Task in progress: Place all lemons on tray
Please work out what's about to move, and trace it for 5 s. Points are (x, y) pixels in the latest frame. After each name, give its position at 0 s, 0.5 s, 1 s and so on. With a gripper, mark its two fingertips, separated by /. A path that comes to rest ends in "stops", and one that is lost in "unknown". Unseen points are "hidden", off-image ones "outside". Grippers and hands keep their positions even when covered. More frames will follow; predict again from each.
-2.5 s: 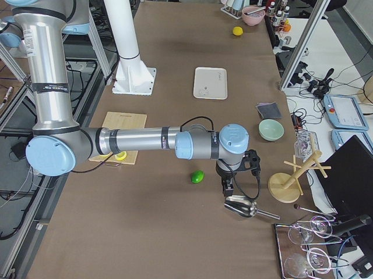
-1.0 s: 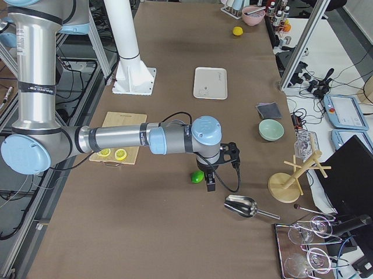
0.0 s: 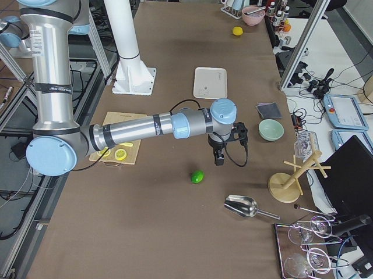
yellow lemon: (238, 31) (238, 31) (238, 31) (238, 31) (238, 31) (238, 31) (238, 31) (238, 31) (238, 32) (239, 34) (234, 44)
robot's left gripper: outside/(222, 2) (229, 13)/(225, 17) (235, 19)/(230, 23) (238, 21)/(233, 26) (238, 24)/(233, 30) (238, 25)/(233, 32) (238, 26)/(233, 33) (237, 28)/(232, 34) (237, 30)/(233, 35) (237, 32)/(234, 37) (229, 45)/(228, 48)
robot's right gripper: (214, 144)/(217, 162) (217, 135)/(221, 152) stops

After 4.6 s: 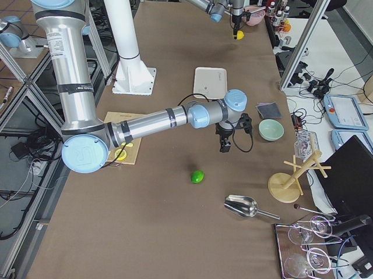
yellow lemon: (239, 35) (232, 48) (224, 60) (219, 71) stops
robot's left gripper: (235, 35)/(234, 39) (226, 49)/(226, 53) (218, 65)/(219, 68) (213, 71)/(216, 74) (214, 68)/(217, 72) (225, 54)/(229, 57) (232, 37)/(233, 41) (233, 22)/(230, 27) (233, 18)/(229, 23) stops
robot's right gripper: (217, 134)/(222, 150) (217, 134)/(221, 150) (218, 133)/(221, 149) (218, 133)/(221, 149) (217, 133)/(221, 149) (217, 129)/(220, 145) (215, 121)/(217, 136) (210, 133)/(212, 147) (197, 151)/(200, 166) (194, 163)/(199, 179) (191, 161)/(200, 175)

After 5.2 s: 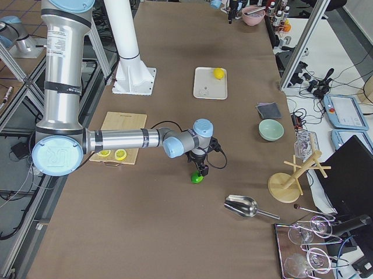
green lemon: (198, 177) (198, 177) (198, 177) (198, 177) (198, 177) (201, 154) (206, 129) (209, 108) (210, 100) (210, 92) hidden
robot's right gripper: (190, 162)/(200, 175) (192, 164)/(203, 176) (195, 166)/(206, 178) (194, 170)/(204, 182) (191, 171)/(201, 183) (197, 167)/(203, 174) (209, 129)/(213, 136) (208, 96)/(210, 102) (210, 88)/(210, 96) (214, 88)/(213, 98) (227, 104)/(227, 116)

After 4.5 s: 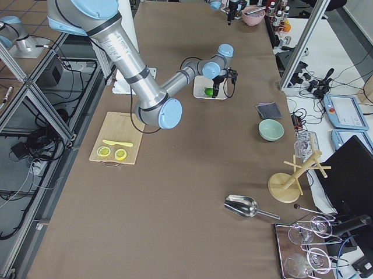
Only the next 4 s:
robot's left gripper: (231, 20)/(227, 25) (232, 17)/(228, 22) (232, 5)/(230, 10) outside outside outside stops
robot's right gripper: (214, 88)/(213, 98) (227, 104)/(227, 116) (236, 124)/(238, 139) (223, 154)/(228, 172) (200, 181)/(204, 202) (195, 186)/(198, 207) (196, 185)/(198, 206) stops

